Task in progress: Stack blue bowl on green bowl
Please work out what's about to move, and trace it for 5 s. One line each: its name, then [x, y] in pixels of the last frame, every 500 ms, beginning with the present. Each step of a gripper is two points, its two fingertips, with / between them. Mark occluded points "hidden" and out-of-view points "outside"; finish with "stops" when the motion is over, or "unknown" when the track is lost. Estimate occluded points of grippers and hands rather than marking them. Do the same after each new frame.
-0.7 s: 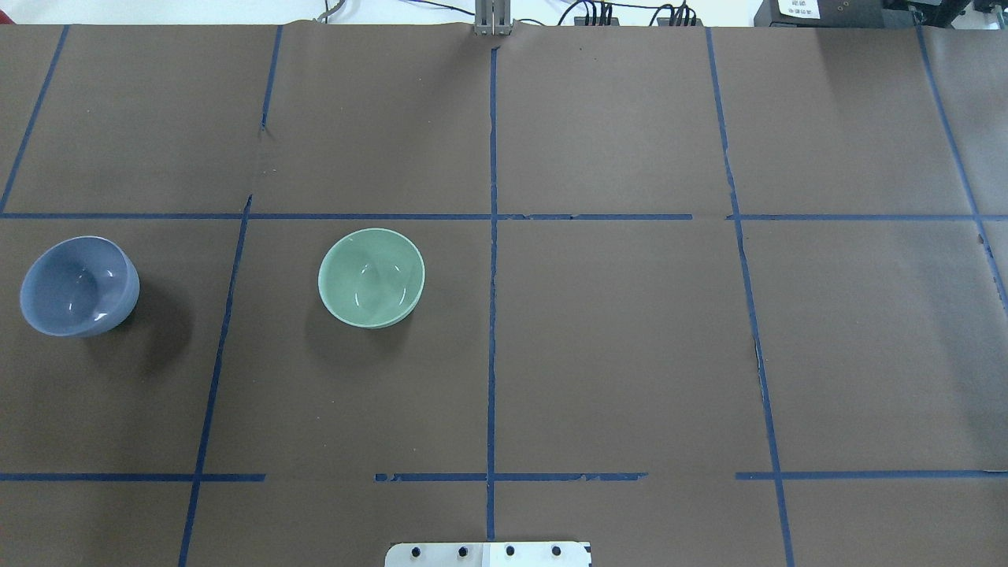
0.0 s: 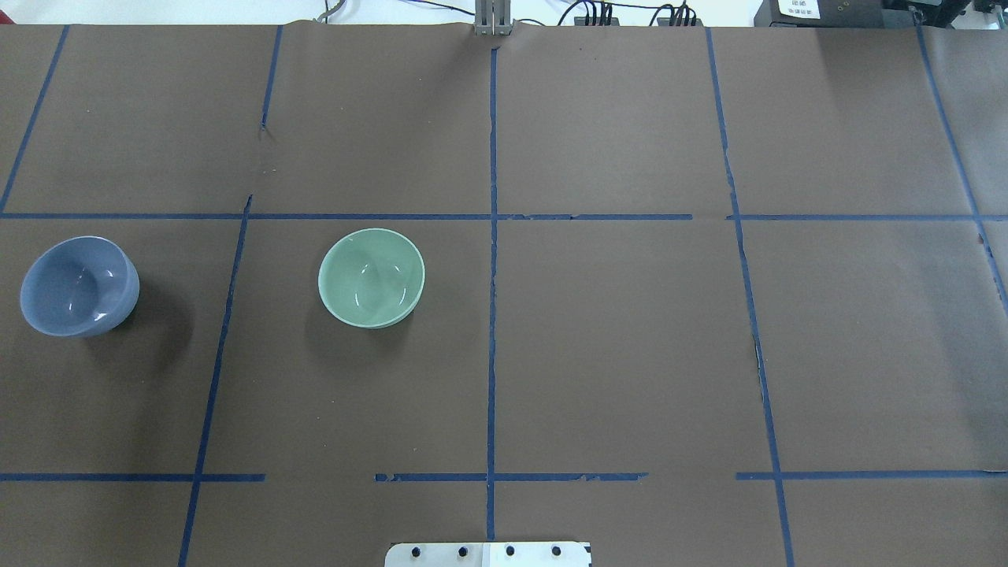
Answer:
blue bowl: [79, 287] [79, 287] [79, 287] [79, 287] [79, 287] [79, 287] [73, 275] [67, 260] [140, 212] [230, 173] [340, 225]
black robot gripper: outside outside outside [35, 278]/[1, 282] [61, 272]/[9, 278] [61, 282]/[18, 286] [43, 273]/[14, 277] [27, 262]/[7, 265] [95, 218]/[78, 221] [181, 184]/[166, 185] [295, 235]/[282, 236]

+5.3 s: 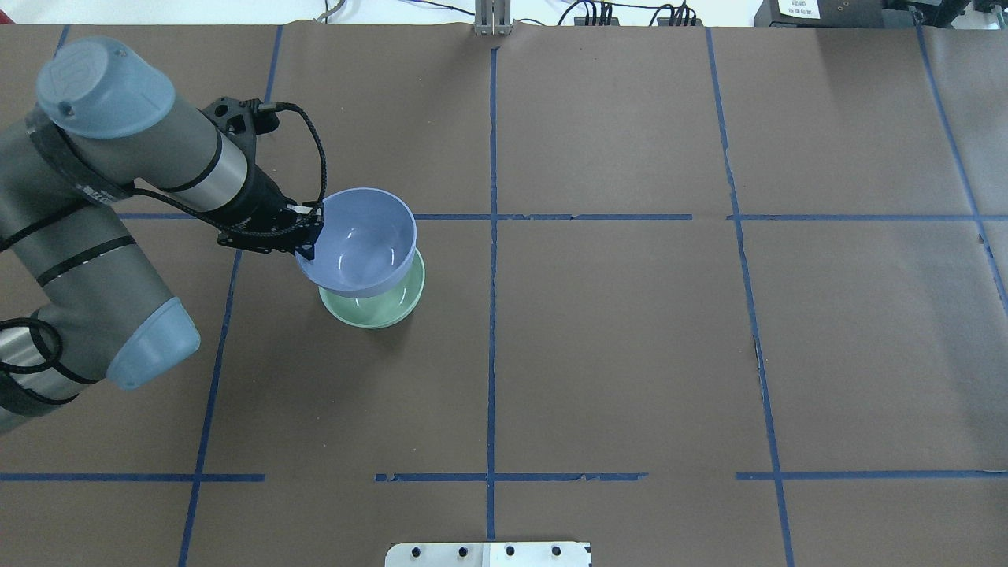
blue bowl: [358, 243] [365, 260] [365, 271] stops
black robot gripper: [312, 252]/[301, 254] [323, 265]/[308, 267] [332, 265]/[291, 274] [308, 217]/[264, 216] [222, 165]/[180, 155] outside outside outside outside outside outside

